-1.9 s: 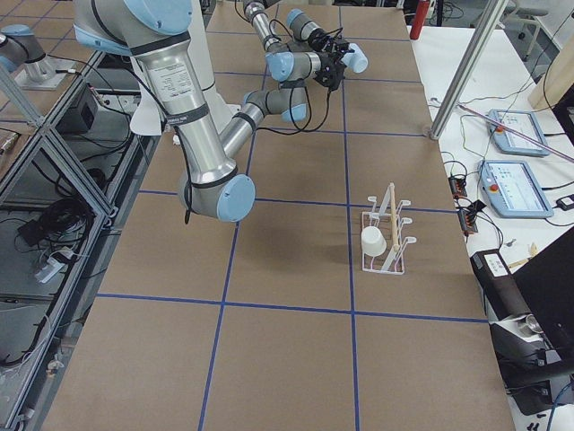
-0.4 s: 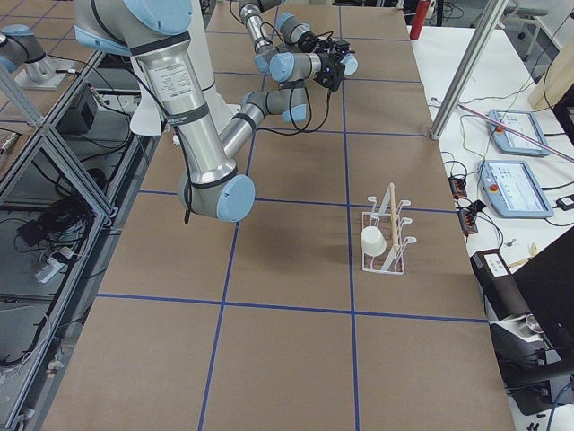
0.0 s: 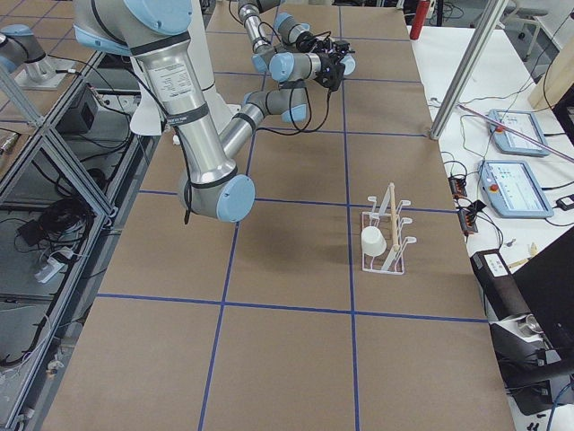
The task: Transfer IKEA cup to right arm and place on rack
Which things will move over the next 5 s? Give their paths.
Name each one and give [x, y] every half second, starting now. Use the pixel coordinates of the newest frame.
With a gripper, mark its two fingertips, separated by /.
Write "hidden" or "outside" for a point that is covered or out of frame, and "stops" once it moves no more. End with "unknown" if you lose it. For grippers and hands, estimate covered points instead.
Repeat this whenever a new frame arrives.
light blue cup: [344, 64] [344, 64] [346, 65] [350, 66] [354, 67] [370, 87] [393, 118] [392, 144] [387, 170] [382, 195] [376, 201]
robot's left gripper: [335, 66]/[335, 65] [334, 67]/[335, 66] [334, 67]/[334, 67] [331, 70]/[336, 65] [324, 75]/[339, 54] [325, 71]/[339, 49] [333, 69]/[345, 48] [341, 75]/[350, 58] [344, 66]/[351, 53] stops
robot's right gripper: [353, 52]/[345, 76] [353, 52]/[345, 76] [353, 53]/[345, 76] [354, 57]/[347, 75] [359, 55]/[353, 73] [389, 67]/[382, 86] [406, 114]/[402, 134] [410, 172]/[408, 191] [407, 182]/[405, 199] [393, 188]/[390, 204] [387, 194]/[385, 209]

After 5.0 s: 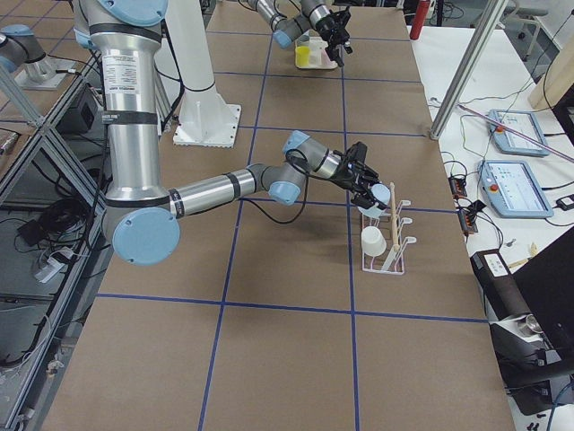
light blue cup: [376, 201] [375, 205] [374, 209] [374, 210] [373, 212] [373, 213] [373, 214] [371, 218] [370, 221] stops
robot's left gripper: [344, 64]/[351, 52] [344, 65]/[351, 53] [343, 66]/[351, 54] [343, 67]/[351, 56] [343, 68]/[351, 56] [343, 68]/[351, 57] [343, 68]/[351, 57] [343, 68]/[351, 57] [343, 66]/[351, 55] [344, 47]/[350, 38] [338, 28]/[340, 27]
robot's right gripper: [387, 194]/[385, 209] [387, 197]/[385, 212] [387, 202]/[385, 216] [386, 203]/[385, 217] [386, 204]/[384, 218] [385, 206]/[384, 220] [386, 207]/[384, 220] [384, 204]/[382, 222] [385, 188]/[384, 208] [375, 149]/[373, 171] [364, 107]/[360, 133]

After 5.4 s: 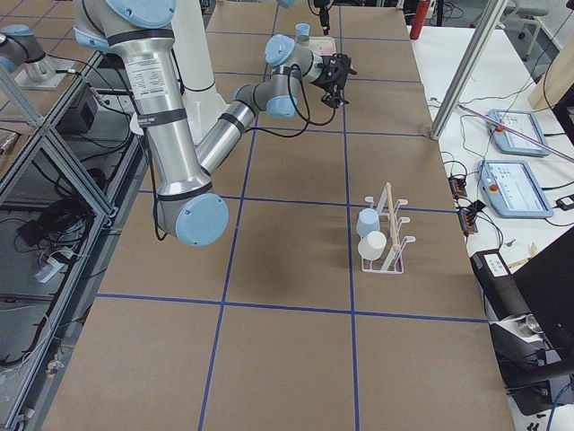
pink cup: [329, 57] [329, 57] hidden hidden hidden hidden hidden hidden hidden [330, 48] [344, 47]
robot's left gripper: [329, 29]/[328, 33] [332, 31]/[329, 38] [336, 33]/[333, 41] [338, 38]/[335, 46] [339, 38]/[335, 45] [338, 38]/[334, 45] [334, 42]/[330, 49] [331, 44]/[328, 51] [329, 49]/[329, 50] [330, 36]/[330, 36] [348, 24]/[348, 24]
robot's right gripper: [356, 77]/[348, 104] [350, 66]/[342, 92] stops

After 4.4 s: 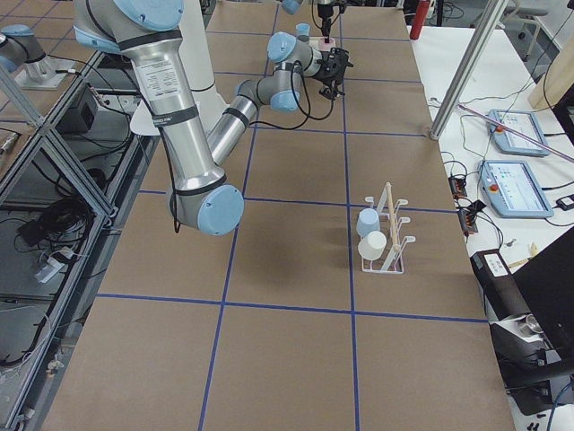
pink cup: [327, 48] [341, 47] [354, 45] [357, 43] [354, 41] [352, 39] [349, 42] [348, 46] [346, 50] [343, 53] [341, 56]
robot's left gripper: [328, 41]/[328, 41] [343, 24]/[343, 25] [357, 32]/[357, 33] [356, 46]/[356, 46] [351, 42]/[352, 42] [346, 44]/[346, 43] [343, 47]/[343, 46] [342, 50]/[343, 50] [338, 56]/[338, 55] [334, 59]/[334, 58] [330, 61]/[330, 60]
robot's right gripper: [351, 67]/[344, 93] [351, 67]/[344, 93] [351, 66]/[343, 92] [351, 64]/[343, 90] [349, 54]/[341, 81] [345, 46]/[337, 72] stops

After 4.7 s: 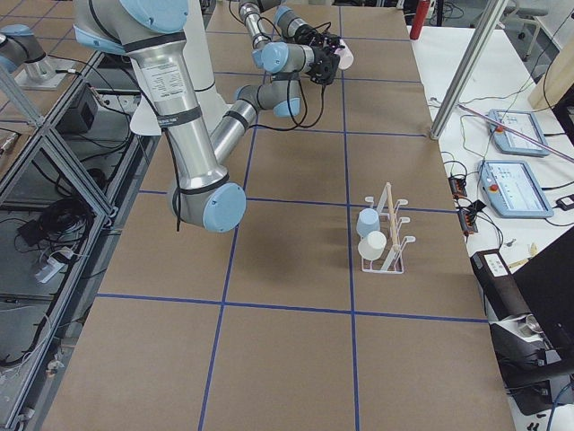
pink cup: [342, 55] [341, 56] [340, 58] [340, 60] [356, 77] [372, 93] [377, 115] [377, 139] [378, 162] [377, 174] [375, 183]
robot's left gripper: [332, 59]/[333, 59] [329, 61]/[330, 60] [329, 61]/[329, 60] [323, 67]/[334, 50] [321, 68]/[336, 45] [328, 67]/[338, 43] [340, 67]/[348, 48] [344, 68]/[350, 54] stops
robot's right gripper: [343, 47]/[334, 73] [343, 47]/[335, 73] [344, 48]/[335, 72] [345, 48]/[338, 67] [357, 49]/[350, 69] [380, 79]/[374, 100] [394, 114]/[390, 133] [395, 143]/[390, 158] [386, 158]/[381, 170] [385, 174]/[379, 184] [384, 181]/[379, 190]

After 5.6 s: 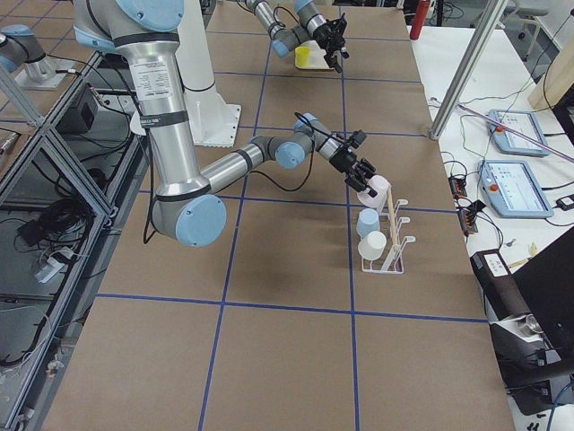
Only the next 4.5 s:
pink cup: [374, 192] [370, 197] [366, 202] stops
robot's left gripper: [342, 70]/[348, 57] [342, 70]/[348, 57] [343, 69]/[349, 56] [350, 64]/[355, 52] [356, 38]/[359, 33] [339, 20]/[336, 24] [324, 13]/[318, 19] [319, 12]/[311, 20] [315, 11]/[306, 19] [314, 13]/[306, 21]
robot's right gripper: [381, 186]/[376, 196] [379, 188]/[374, 197] [378, 181]/[371, 194] [375, 144]/[368, 162] [364, 97]/[355, 120] [363, 65]/[353, 91] stops

